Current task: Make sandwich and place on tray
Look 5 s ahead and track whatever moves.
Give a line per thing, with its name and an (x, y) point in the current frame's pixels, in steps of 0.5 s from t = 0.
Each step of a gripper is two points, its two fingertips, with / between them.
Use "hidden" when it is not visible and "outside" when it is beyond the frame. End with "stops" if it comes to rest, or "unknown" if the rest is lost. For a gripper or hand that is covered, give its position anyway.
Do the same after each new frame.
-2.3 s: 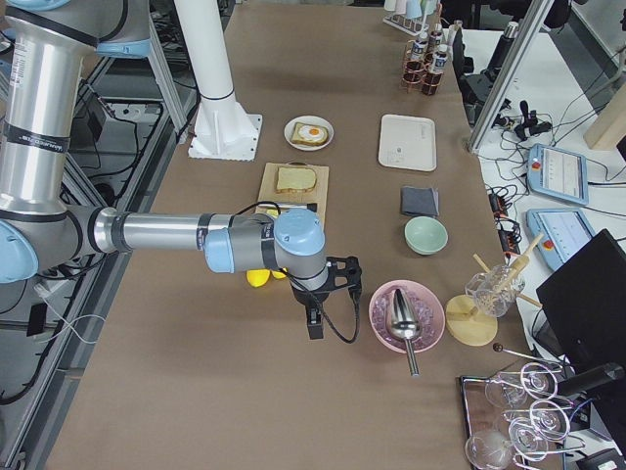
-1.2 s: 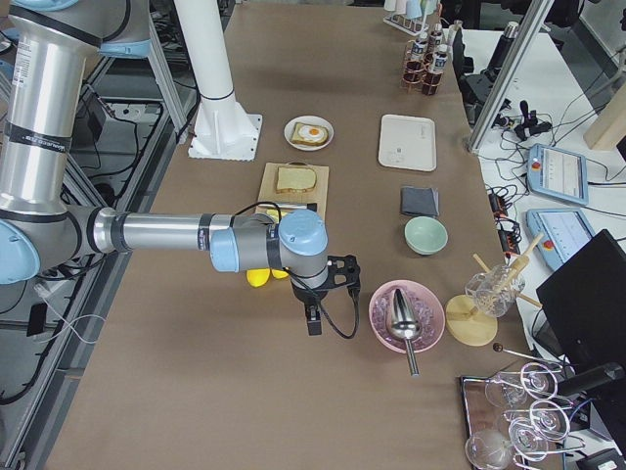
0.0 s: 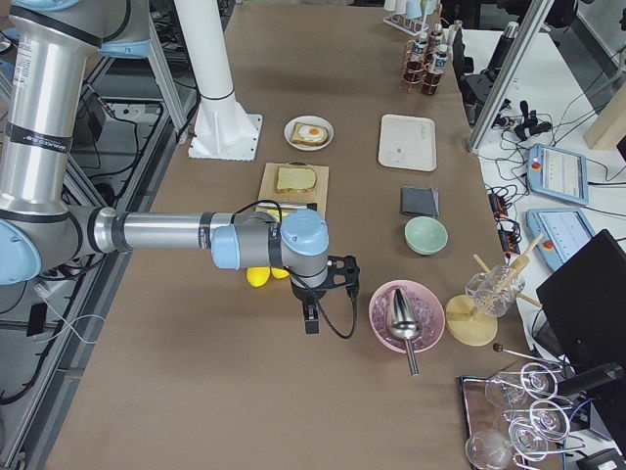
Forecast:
robot's right gripper: (310, 294)/(312, 328) (307, 295)/(308, 329) (306, 293)/(307, 327) (304, 292)/(305, 325) (304, 290)/(305, 323) (306, 288)/(307, 322) (306, 288)/(307, 321) (306, 288)/(307, 321) (308, 282)/(310, 315) (316, 257)/(319, 289) (320, 218)/(321, 246)

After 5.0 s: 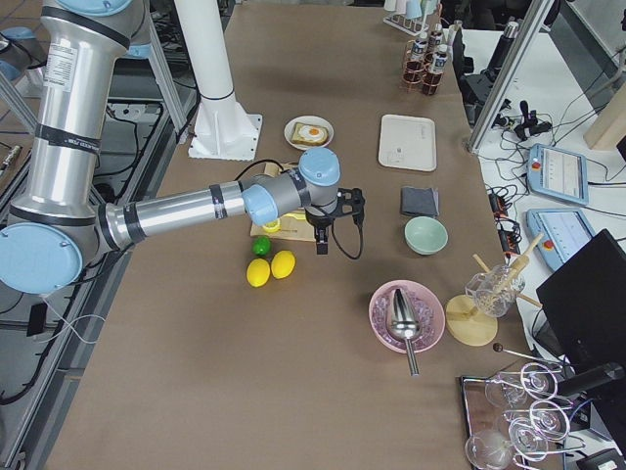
plain bread slice: hidden hidden (295, 179) (295, 179) (295, 179) (295, 179) (295, 179) (296, 178) (298, 174) (301, 170) (303, 163)
robot's right gripper: (320, 219)/(321, 248) (309, 193)/(309, 220) (305, 177)/(303, 201) (298, 170)/(296, 192) (295, 172)/(291, 192) (295, 174)/(292, 192) (295, 176)/(292, 192) (296, 178)/(293, 193) (295, 181)/(294, 191) (296, 182)/(296, 184) (304, 167)/(303, 169)

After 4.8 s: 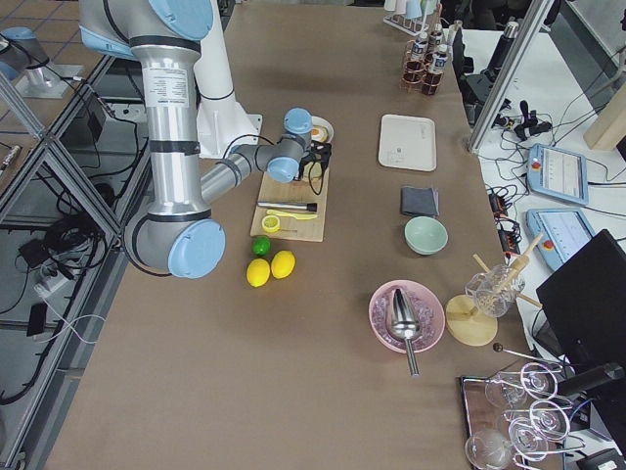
plain bread slice: (302, 167) (305, 153) (307, 139) (309, 125) stops
robot's left gripper: outside outside outside outside outside outside outside (335, 8)/(334, 14) (329, 39)/(329, 44) (319, 73)/(319, 79) (314, 92)/(314, 98)
robot's right gripper: (301, 173)/(300, 175) (309, 152)/(309, 154) (305, 135)/(305, 137) (305, 130)/(305, 131) (306, 131)/(306, 132) (307, 129)/(306, 135) (314, 122)/(311, 142) (325, 133)/(321, 154) (329, 157)/(327, 180) (325, 194)/(324, 218) (315, 227)/(315, 254)

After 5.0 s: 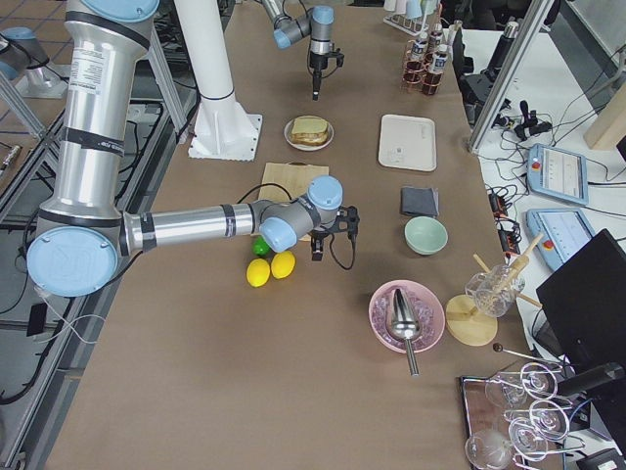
plain bread slice: (309, 125) (309, 125) (309, 125) (309, 125) (309, 125) (309, 125) (309, 125) (309, 125) (315, 124) (321, 122) (341, 119)
round white plate: (309, 133) (309, 133) (309, 133) (309, 133) (309, 133) (309, 133) (309, 133) (309, 133) (315, 132) (321, 130) (341, 126)
bread slice with fried egg: (309, 134) (309, 134) (309, 134) (309, 134) (309, 134) (309, 134) (309, 134) (309, 134) (315, 133) (321, 131) (341, 128)
robot's left gripper: (314, 91)/(314, 97) (312, 106)/(312, 111) (310, 111)/(310, 115) (309, 113)/(308, 117) (308, 114)/(308, 118) (308, 115)/(307, 118) (308, 116)/(308, 118) (308, 117)/(308, 119) (308, 118)/(308, 118) (314, 115)/(314, 115) (333, 110)/(334, 111)
robot's right gripper: (316, 226)/(315, 253) (307, 245)/(307, 273) (306, 247)/(305, 276) (306, 247)/(306, 275) stops

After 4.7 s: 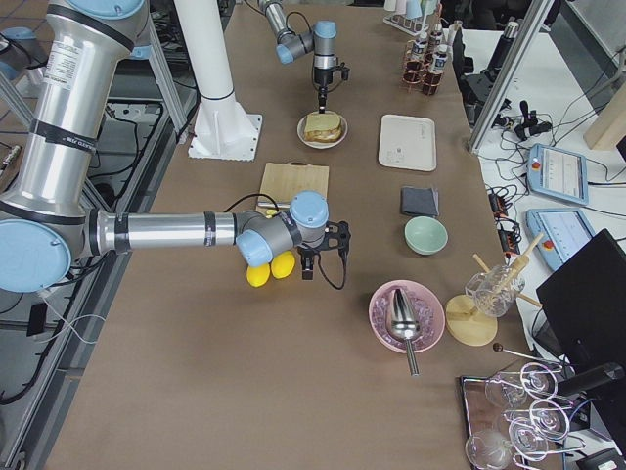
plain bread slice: (323, 121) (352, 118) (378, 116) (394, 116) (404, 121) (412, 126) stops
round white plate: (323, 129) (351, 125) (377, 121) (393, 121) (404, 126) (412, 132) (412, 134) stops
bread slice with fried egg: (323, 130) (352, 126) (378, 124) (395, 124) (405, 129) (413, 134) stops
robot's left gripper: (320, 113)/(320, 113) (345, 109)/(345, 110) (374, 103)/(374, 103) (393, 106)/(393, 107) (402, 112)/(402, 112) (406, 114)/(406, 114) (406, 116)/(406, 116) (406, 106)/(409, 114) (389, 79)/(392, 89) (366, 46)/(365, 56) (348, 15)/(343, 25)
robot's right gripper: (307, 244)/(307, 272) (308, 243)/(307, 271) (309, 241)/(309, 270) (311, 240)/(311, 269) (311, 237)/(312, 266) (311, 237)/(311, 265) (310, 237)/(311, 266) (310, 237)/(310, 265) (311, 240)/(311, 269) (312, 246)/(312, 274) (314, 268)/(315, 298)

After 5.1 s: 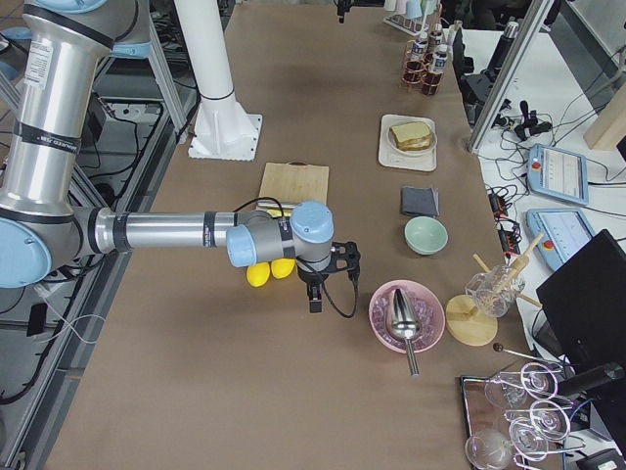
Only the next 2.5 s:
robot's left gripper: (345, 9)/(340, 19) outside/(332, 1) outside outside outside outside
robot's right gripper: (313, 275)/(315, 306) (305, 292)/(308, 325) (303, 299)/(305, 332) (311, 291)/(315, 323) (323, 280)/(327, 312) (324, 276)/(329, 308)

